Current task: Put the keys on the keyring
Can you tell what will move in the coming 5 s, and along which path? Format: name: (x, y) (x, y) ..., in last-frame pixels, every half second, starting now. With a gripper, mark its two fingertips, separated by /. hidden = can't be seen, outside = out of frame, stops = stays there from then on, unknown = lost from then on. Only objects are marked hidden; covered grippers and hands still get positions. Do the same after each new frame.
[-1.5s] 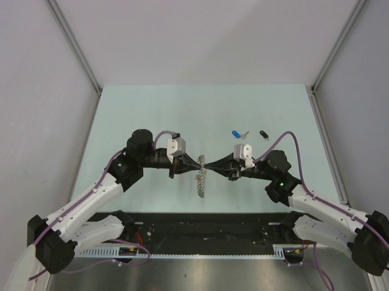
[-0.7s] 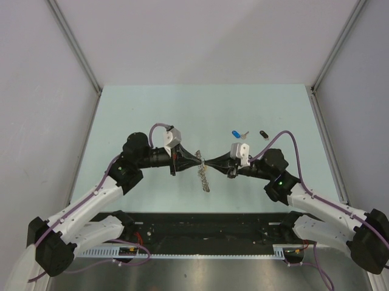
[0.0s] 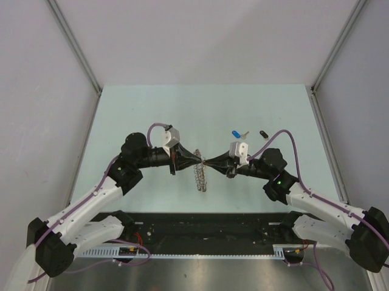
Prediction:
metal keyring disc with wire loops: (200, 170) (203, 177) (206, 183) (207, 186) (206, 186) (203, 176) (203, 173) (204, 176) (203, 173) (201, 163) (193, 167)
yellow-tagged key: (206, 165) (208, 170) (211, 174) (211, 176) (211, 175) (209, 170) (208, 168) (209, 169) (207, 165) (203, 156) (197, 167)
yellow-tagged key: (199, 172) (200, 177) (201, 182) (201, 185) (200, 185) (199, 178) (199, 177) (200, 177) (198, 171) (196, 160) (189, 169)
robot's left gripper: (201, 160)/(201, 160) (198, 155)/(199, 160) (198, 164)/(198, 171) (203, 172)/(203, 177) (204, 176)/(204, 176) (201, 164)/(201, 164) (200, 160)/(200, 160) (194, 148)/(198, 158) (183, 137)/(194, 157) (152, 138)/(172, 150) (138, 138)/(160, 146)
robot's right gripper: (203, 162)/(203, 162) (204, 168)/(204, 168) (205, 171)/(205, 171) (205, 174)/(205, 174) (206, 174)/(206, 174) (207, 167)/(207, 167) (202, 163)/(202, 163) (204, 164)/(204, 164) (203, 159)/(203, 159) (200, 150)/(200, 150) (194, 157)/(194, 157)

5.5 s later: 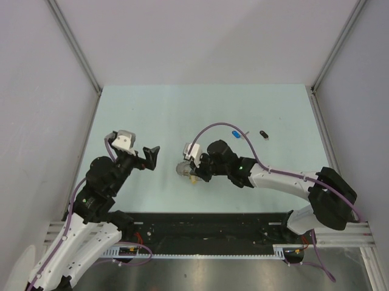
metal keyring disc with wire loops: (188, 170) (189, 178) (191, 176) (191, 176) (191, 176) (191, 176) (196, 176) (206, 175) (213, 173) (208, 171) (208, 174)
yellow-tagged key: (193, 178) (185, 181) (185, 181) (185, 181) (185, 181) (185, 181) (191, 183) (201, 188) (210, 190) (208, 189) (208, 193)
yellow-tagged key: (187, 173) (187, 195) (185, 195) (184, 195) (184, 195) (184, 195) (188, 194) (196, 194) (203, 192) (204, 190) (203, 193)
robot's left gripper: (136, 138)/(158, 146) (134, 138)/(157, 146) (133, 139)/(156, 146) (133, 139)/(156, 147) (133, 139)/(156, 147) (134, 139)/(156, 147) (136, 139)/(158, 147) (155, 142)/(173, 157) (184, 146)/(191, 164) (199, 152)/(201, 168) (203, 161)/(204, 171)
robot's right gripper: (190, 173)/(190, 173) (188, 183)/(190, 179) (194, 178)/(199, 172) (202, 179)/(207, 175) (200, 193)/(204, 190) (201, 191)/(203, 189) (202, 189)/(202, 189) (208, 175)/(208, 175) (210, 165)/(210, 165) (210, 166)/(210, 166) (208, 167)/(208, 167)

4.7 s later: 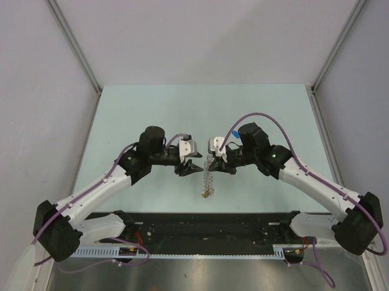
metal keyring disc with wire loops: (208, 175) (208, 174) (209, 172) (205, 171) (202, 163) (203, 165) (205, 164) (204, 164) (205, 166) (206, 168) (207, 170)
yellow-tagged key: (208, 193) (207, 192) (212, 191) (206, 189) (203, 182) (209, 182) (210, 184) (209, 182) (208, 185) stops
yellow-tagged key: (205, 195) (202, 192) (208, 192) (201, 190) (198, 182) (205, 184) (204, 185) (204, 185) stops
robot's left gripper: (202, 157)/(204, 169) (204, 164)/(205, 171) (205, 167)/(205, 168) (205, 169)/(205, 169) (202, 158)/(202, 158) (202, 157)/(202, 157) (202, 157)/(202, 157) (202, 158)/(202, 158) (203, 159)/(203, 159) (201, 151)/(203, 161) (201, 163)/(202, 173)
robot's right gripper: (208, 169)/(208, 169) (207, 167)/(207, 167) (206, 168)/(206, 168) (211, 165)/(212, 159) (214, 158)/(215, 152) (209, 158)/(210, 154) (207, 158)/(207, 155) (205, 159)/(205, 156) (204, 158)/(204, 158) (208, 161)/(208, 161) (208, 166)/(208, 166)

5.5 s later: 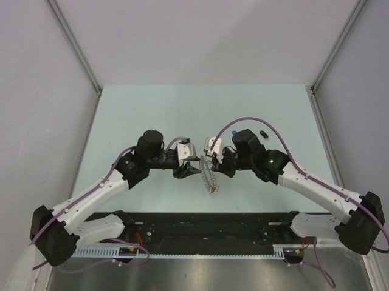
yellow-tagged key: (215, 189) (214, 194) (210, 193) (209, 194) (213, 194) (213, 194) (211, 195) (209, 194) (211, 190) (211, 186) (204, 191)
yellow-tagged key: (211, 190) (211, 196) (206, 193) (204, 194) (209, 196) (209, 196) (207, 196) (204, 195) (206, 191) (207, 188) (199, 191)
robot's left gripper: (200, 161)/(201, 171) (206, 165)/(206, 173) (209, 165)/(209, 170) (209, 168)/(210, 171) (210, 170)/(210, 172) (210, 171)/(210, 171) (210, 169)/(210, 172) (210, 170)/(210, 170) (205, 166)/(205, 166) (201, 160)/(201, 160) (199, 162)/(199, 162)
robot's right gripper: (211, 169)/(211, 169) (212, 170)/(212, 170) (212, 169)/(212, 169) (212, 169)/(212, 169) (211, 170)/(211, 170) (211, 170)/(211, 170) (211, 170)/(211, 170) (211, 170)/(211, 170) (213, 163)/(216, 156) (207, 167)/(211, 161) (203, 169)/(207, 163)

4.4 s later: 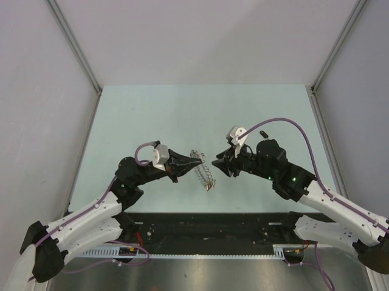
metal keyring disc with wire loops: (202, 169) (202, 171) (201, 172) (202, 173) (208, 175) (207, 176) (205, 174) (204, 175) (207, 177) stops
yellow-tagged key: (212, 185) (206, 190) (206, 191) (214, 187) (208, 196) (208, 197) (208, 193) (207, 194) (202, 196) (207, 197) (216, 194)
yellow-tagged key: (208, 187) (201, 190) (201, 190) (211, 188) (202, 194) (201, 195) (203, 194) (202, 195) (197, 194) (202, 196) (212, 195)
robot's left gripper: (201, 161)/(201, 161) (200, 160)/(200, 160) (198, 163)/(198, 163) (200, 164)/(200, 164) (205, 167)/(205, 167) (205, 167)/(205, 167) (205, 165)/(205, 165) (205, 165)/(205, 165) (202, 164)/(202, 164) (197, 162)/(197, 166) (207, 163)/(208, 170)
robot's right gripper: (212, 162)/(216, 156) (200, 171)/(204, 165) (211, 164)/(214, 160) (208, 167)/(209, 162) (206, 168)/(206, 163) (207, 167)/(207, 164) (206, 168)/(206, 166) (206, 167)/(206, 167) (207, 168)/(207, 168) stops

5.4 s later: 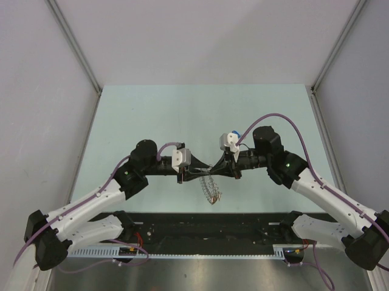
metal keyring disc with wire loops: (209, 183) (210, 179) (210, 178) (207, 174) (204, 162) (202, 159) (201, 161) (200, 161) (201, 162) (195, 160) (194, 161)
yellow-tagged key: (217, 199) (214, 198) (211, 197) (211, 191) (211, 177) (209, 173) (207, 176) (206, 176) (208, 177) (203, 175) (203, 175)
yellow-tagged key: (213, 201) (209, 198) (207, 196) (207, 191) (207, 178) (205, 175) (203, 177) (202, 178) (203, 179) (199, 176) (199, 177)
blue-tagged key: (239, 135) (239, 135) (239, 135) hidden (239, 135) (239, 135) (239, 136) (239, 144) hidden (238, 150) (237, 150)
robot's left gripper: (209, 168)/(210, 173) (209, 169)/(209, 174) (209, 171)/(209, 173) (207, 170)/(207, 170) (199, 151)/(199, 151) (200, 151)/(200, 151) (200, 152)/(200, 152) (200, 153)/(200, 153) (198, 154)/(198, 154) (194, 153)/(194, 153) (193, 153)/(193, 153)
robot's right gripper: (209, 172)/(209, 172) (209, 172)/(209, 172) (209, 171)/(209, 171) (210, 166)/(211, 159) (236, 135)/(243, 132) (238, 132)/(243, 131) (239, 134)/(242, 134) (238, 138)/(238, 138) (238, 162)/(239, 162) (237, 146)/(240, 145) (237, 147)/(240, 145)

